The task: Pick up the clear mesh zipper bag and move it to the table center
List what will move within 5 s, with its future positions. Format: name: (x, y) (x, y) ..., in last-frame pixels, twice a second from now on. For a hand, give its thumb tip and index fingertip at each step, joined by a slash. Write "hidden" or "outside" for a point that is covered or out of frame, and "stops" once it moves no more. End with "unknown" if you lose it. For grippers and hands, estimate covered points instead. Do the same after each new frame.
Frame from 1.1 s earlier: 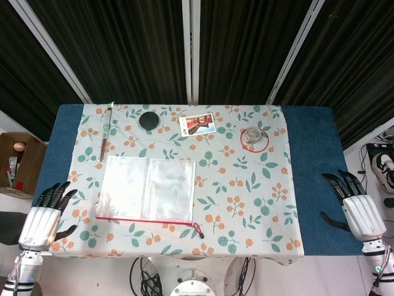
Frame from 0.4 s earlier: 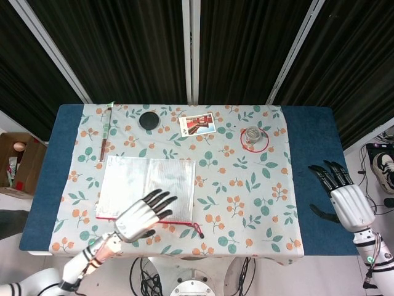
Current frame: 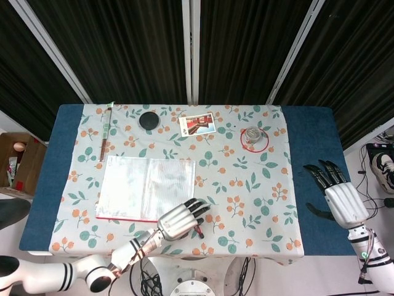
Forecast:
clear mesh zipper bag: (148, 190) (148, 190) (148, 190) (148, 190) (145, 187) (143, 186) (142, 186) (141, 186) (140, 185) (141, 182) (145, 178)
left hand: (190, 232)/(204, 220) (193, 228)/(206, 218) (195, 228)/(206, 219) (193, 227)/(205, 218) (180, 211)/(183, 203) (166, 206)/(167, 199) (162, 203)/(162, 196) (160, 202)/(160, 195) (156, 201)/(155, 195) (151, 200)/(149, 194) (147, 199)/(145, 193)
right hand: (307, 203)/(303, 166) (308, 203)/(307, 166) (309, 203)/(307, 166) (308, 202)/(307, 165) (284, 197)/(274, 160) (231, 194)/(210, 169) (192, 199)/(173, 183) (177, 200)/(166, 190) (170, 198)/(164, 193) (165, 187)/(162, 185) (164, 177)/(161, 174)

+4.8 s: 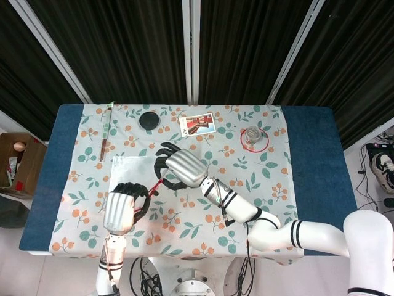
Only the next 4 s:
clear mesh zipper bag: (143, 179) (149, 175) (159, 171) (173, 171) (182, 170) (191, 180) (202, 186) (205, 187) (205, 187)
left hand: (148, 199)/(147, 192) (145, 199)/(143, 194) (139, 200)/(137, 195) (136, 200)/(134, 195) (133, 200)/(132, 194) (123, 197)/(125, 171) (106, 191)/(102, 155) (81, 201)/(72, 164) (64, 208)/(53, 173)
right hand: (163, 180)/(159, 178) (166, 172)/(163, 170) (175, 166)/(172, 164) (198, 163)/(194, 160) (212, 160)/(209, 156) (216, 179)/(213, 176) (241, 210)/(220, 182) (282, 206)/(273, 168) (308, 198)/(311, 158)

